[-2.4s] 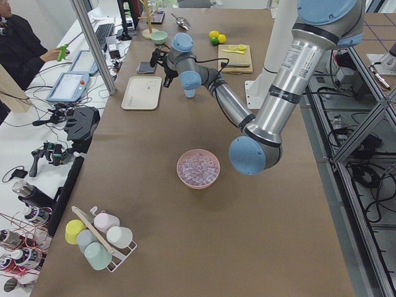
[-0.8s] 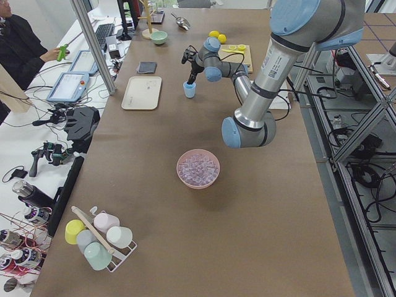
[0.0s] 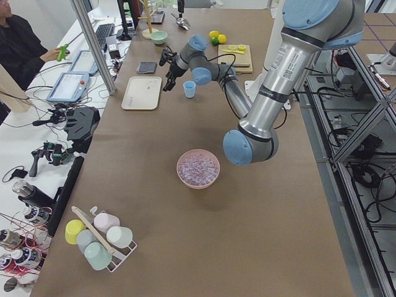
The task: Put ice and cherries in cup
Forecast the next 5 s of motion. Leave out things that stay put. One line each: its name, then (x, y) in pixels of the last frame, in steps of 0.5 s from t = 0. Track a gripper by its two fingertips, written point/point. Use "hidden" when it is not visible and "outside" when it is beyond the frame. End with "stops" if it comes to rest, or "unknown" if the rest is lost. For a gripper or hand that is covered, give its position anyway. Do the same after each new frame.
dark cherries: hidden (192, 57) (192, 57) (192, 57) (192, 57) (192, 57) (192, 57) (192, 56) (188, 54) (181, 51) (186, 62)
robot's left gripper: (164, 91)/(167, 79) (144, 116)/(150, 103) (138, 139)/(147, 124) (138, 141)/(148, 127) (138, 141)/(148, 127) (138, 140)/(148, 126) (138, 140)/(148, 125) (138, 140)/(147, 125) (138, 141)/(147, 126) (139, 143)/(148, 128) (141, 150)/(149, 134)
robot's right gripper: (181, 19)/(183, 14) (182, 41)/(184, 35) (186, 54)/(187, 48) (189, 54)/(191, 48) (192, 56)/(193, 50) (193, 57)/(194, 53) (195, 58)/(195, 54) (194, 56)/(194, 56) (189, 50)/(189, 50) (182, 47)/(182, 47) (190, 65)/(190, 65)

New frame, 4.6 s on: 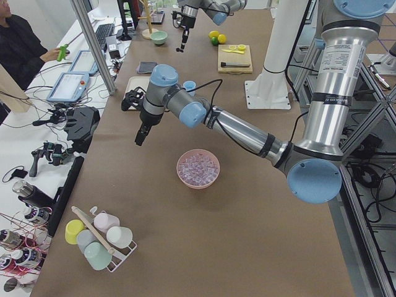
dark cherries: (179, 50) (188, 66) (189, 71) (190, 76) (191, 80) hidden hidden hidden hidden hidden hidden
robot's left gripper: (139, 144)/(148, 129) (141, 151)/(150, 136) (142, 154)/(150, 138) (142, 157)/(150, 141) (142, 157)/(150, 142) (144, 167)/(151, 151) (143, 194)/(151, 175) (151, 210)/(156, 188) (153, 215)/(157, 192) stops
robot's right gripper: (182, 50)/(182, 50) (193, 70)/(193, 70) (194, 79)/(194, 79) (191, 79)/(191, 79) (191, 81)/(191, 79) (190, 66)/(190, 59) (185, 19)/(184, 13) outside (193, 3)/outside (195, 7)/(195, 2) (191, 5)/(191, 0)

